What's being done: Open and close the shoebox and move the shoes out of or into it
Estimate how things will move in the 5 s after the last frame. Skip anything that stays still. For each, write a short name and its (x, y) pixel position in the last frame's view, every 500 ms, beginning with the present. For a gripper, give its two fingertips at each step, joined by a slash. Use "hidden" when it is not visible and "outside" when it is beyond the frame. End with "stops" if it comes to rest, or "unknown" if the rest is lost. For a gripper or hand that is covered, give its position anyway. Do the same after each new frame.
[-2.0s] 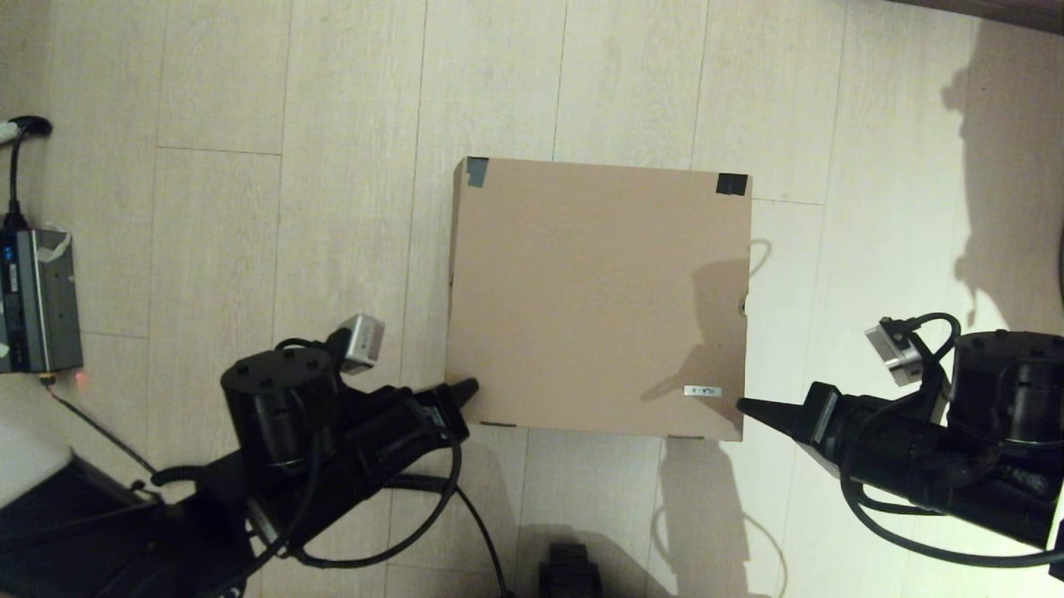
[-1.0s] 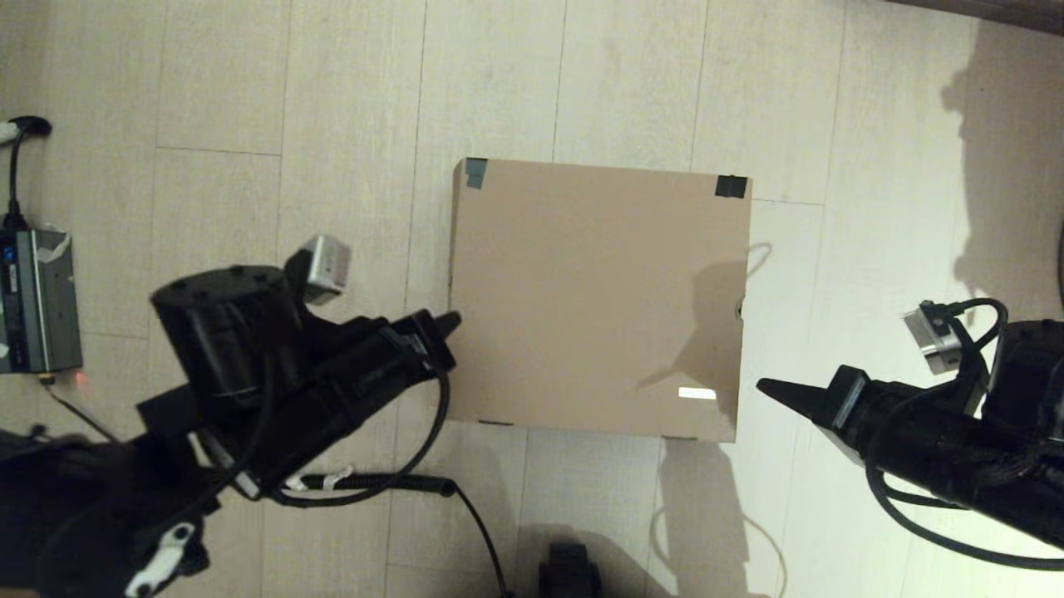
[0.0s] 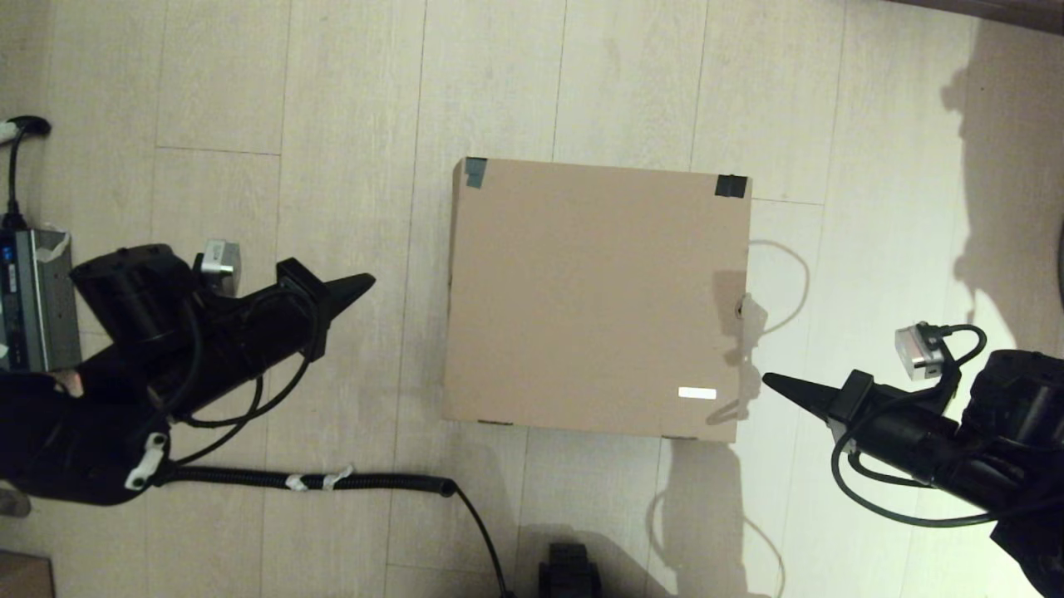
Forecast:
brown cardboard shoebox: (597, 299) (597, 299) (597, 299) (597, 299) (601, 301) (607, 303) (615, 303) (624, 293) (637, 249) (649, 205) (637, 193)
robot's left gripper: (364, 292)/(365, 290) (408, 306)/(409, 304) (433, 330)/(435, 329) (451, 342)/(451, 341) (451, 334)/(452, 333) (440, 322)/(441, 321) (439, 297)/(440, 295) (439, 259)/(440, 258) (448, 183)/(449, 181) (459, 144)/(459, 142) (455, 150)/(456, 148)
robot's right gripper: (768, 382)/(768, 383) (747, 399)/(748, 400) (741, 401)/(742, 402) (738, 398)/(739, 399) (741, 393)/(742, 394) (759, 368)/(760, 369) (774, 353)/(774, 354) (788, 340)/(788, 341) (810, 294)/(810, 296) (816, 233)/(816, 236) (811, 181)/(811, 184)

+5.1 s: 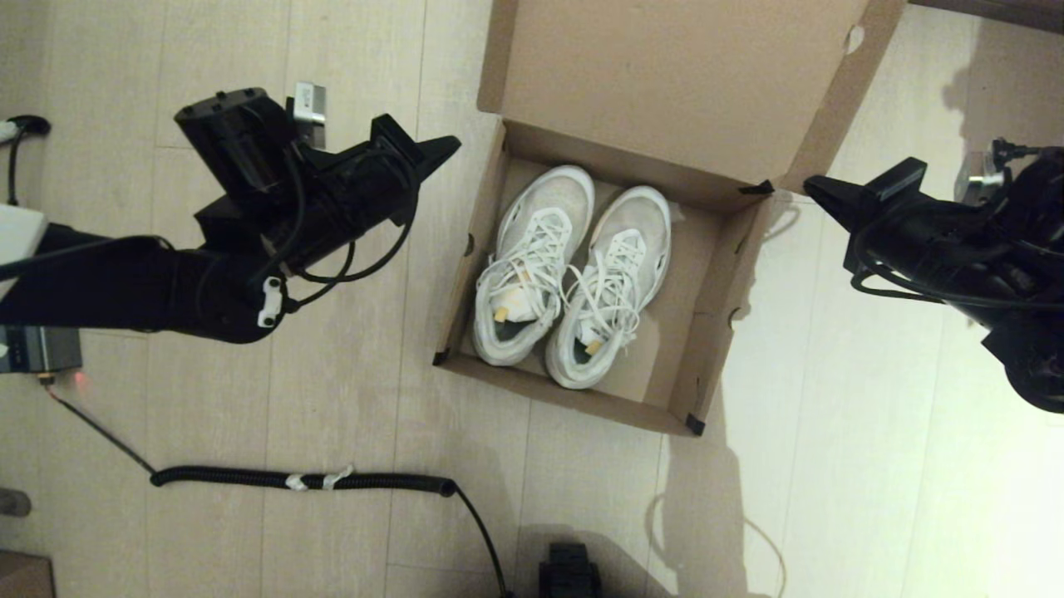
brown cardboard shoebox: (635, 193) (627, 196) (627, 196) (625, 196) (624, 192) (623, 189) (623, 189) (623, 189) (623, 189) (623, 189) (615, 178)
white sneaker: (610, 287) (610, 287) (611, 287) (616, 287) (621, 282) (625, 277) (625, 277) (625, 277) (625, 277) (623, 276) (620, 259)
robot's left gripper: (454, 154)/(455, 152) (442, 233)/(443, 233) (449, 286)/(450, 285) (478, 317)/(480, 316) (477, 314)/(478, 313) (367, 312)/(369, 311) (331, 314)/(333, 314) (337, 318)/(339, 318) (329, 306)/(331, 306) (324, 307)/(326, 307) (319, 302)/(321, 302)
robot's right gripper: (811, 183)/(810, 185) (803, 250)/(803, 252) (755, 321)/(756, 323) (710, 309)/(711, 311) (734, 291)/(735, 293) (786, 295)/(788, 296) (711, 297)/(718, 299) (625, 331)/(669, 337) (602, 356)/(661, 357) (619, 359)/(627, 359) (632, 329)/(640, 329)

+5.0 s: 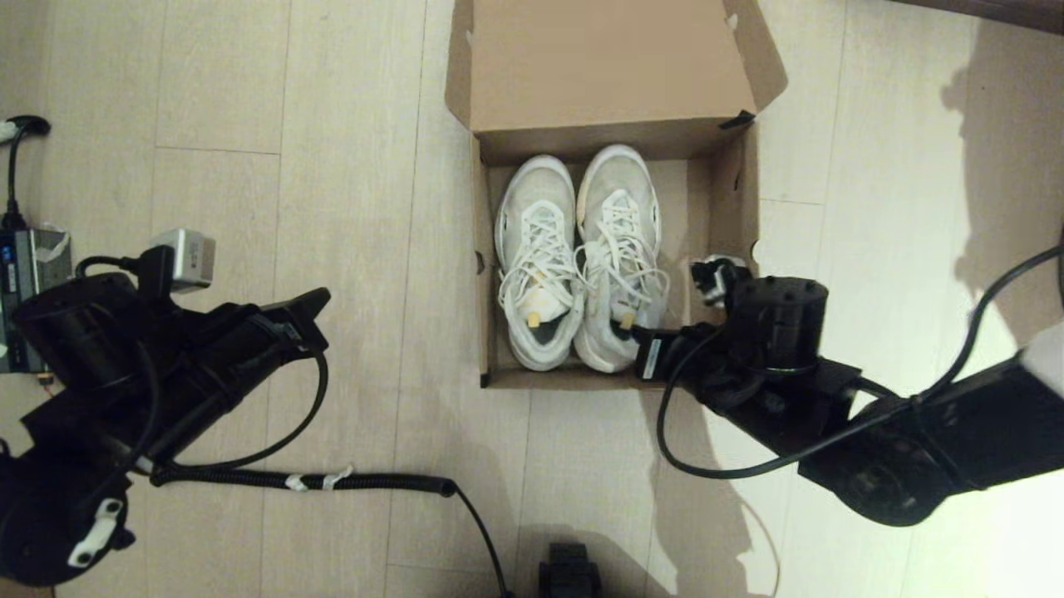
white sneaker: (620, 259) (686, 211) (806, 195) (836, 206) (819, 229) (812, 243) (811, 252) (809, 258) stops
white sneaker: (539, 262) (544, 249) (544, 249) (544, 249) (544, 249) (544, 249) (542, 249) (541, 250) (520, 256) (510, 259) (510, 259)
robot's left gripper: (319, 302)/(321, 302) (314, 298)/(316, 298) (313, 307)/(315, 307) (332, 287)/(334, 287) (377, 241)/(379, 240) (470, 233)/(473, 233) (525, 287)/(527, 287) (509, 336)/(511, 336) (461, 340)/(463, 340) (446, 313)/(448, 313) (452, 292)/(472, 294)
robot's right gripper: (632, 329)/(640, 329) (720, 270)/(730, 272) (882, 249)/(892, 251) (876, 255)/(885, 258) (825, 281)/(860, 290) (805, 314)/(867, 329) (801, 322)/(874, 340) (801, 338)/(878, 356) (812, 326)/(893, 346) (832, 326)/(916, 348) (831, 332)/(917, 354)

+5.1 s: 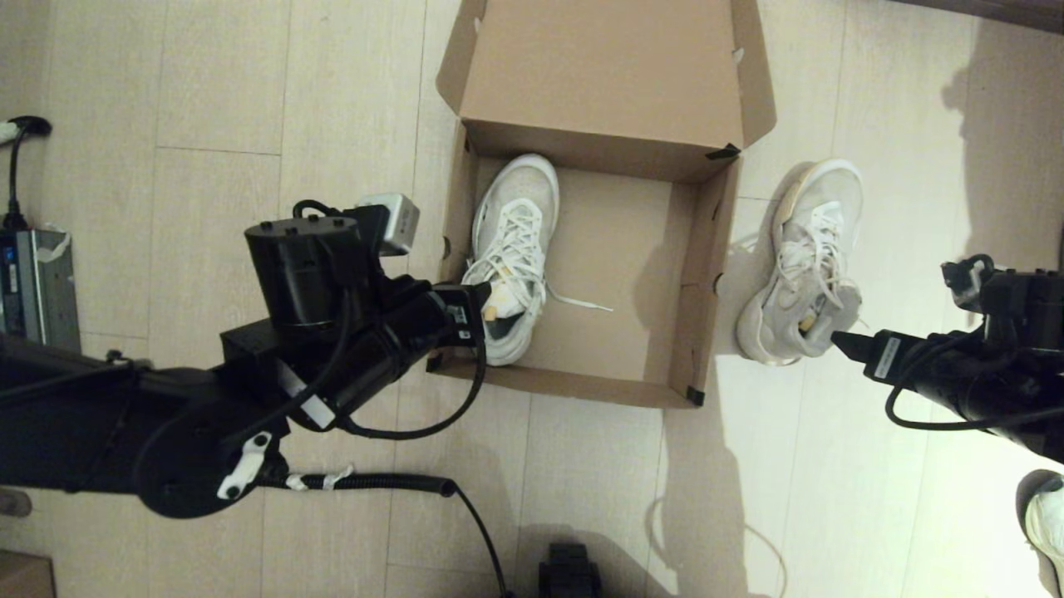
brown cardboard shoebox: (598, 186) (598, 186) (598, 186) (602, 185) (607, 177) (611, 163) (612, 158) (612, 158) (619, 158) (628, 159) (636, 161)
white sneaker: (510, 259) (510, 259) (510, 259) (521, 261) (528, 238) (526, 192) (465, 173) (375, 167) (381, 182) (411, 201) (423, 218)
robot's left gripper: (447, 288)/(481, 290) (448, 298)/(508, 303) (455, 310)/(523, 316) (476, 313)/(510, 316) (490, 314)/(495, 315) (483, 252)/(489, 252) (420, 213)/(427, 212) (294, 212)/(300, 212) (325, 263)/(330, 262) (362, 257)/(366, 256) (404, 273)/(409, 273)
robot's right gripper: (831, 335)/(917, 357) (830, 343)/(916, 365) (830, 349)/(914, 371) (831, 362)/(915, 385) (833, 363)/(918, 387) (841, 358)/(927, 381) (844, 365)/(931, 389) (844, 359)/(931, 383) (848, 345)/(936, 370) stops

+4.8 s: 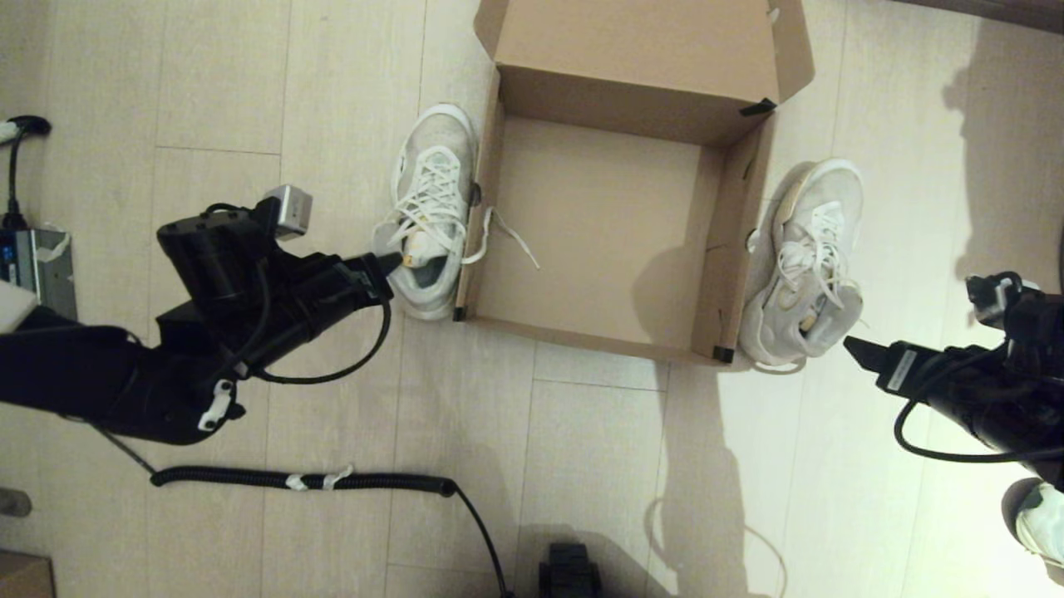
white sneaker: (429, 213) (413, 226) (397, 239) (394, 236) (419, 228) (430, 226) stops
robot's left gripper: (390, 264)/(394, 263) (414, 290)/(419, 290) (381, 307)/(385, 306) (353, 290)/(358, 289) (386, 280)/(391, 280) (380, 277)/(410, 271) (348, 277)/(403, 266) (260, 301)/(333, 283) (24, 419)/(133, 376) outside outside
robot's right gripper: (844, 343)/(930, 368) (849, 347)/(935, 373) (860, 341)/(946, 367) (861, 343)/(948, 366) (847, 344)/(932, 365) (845, 341)/(930, 361) (868, 342)/(958, 365) (921, 376)/(1021, 403) (1036, 446)/outside outside outside

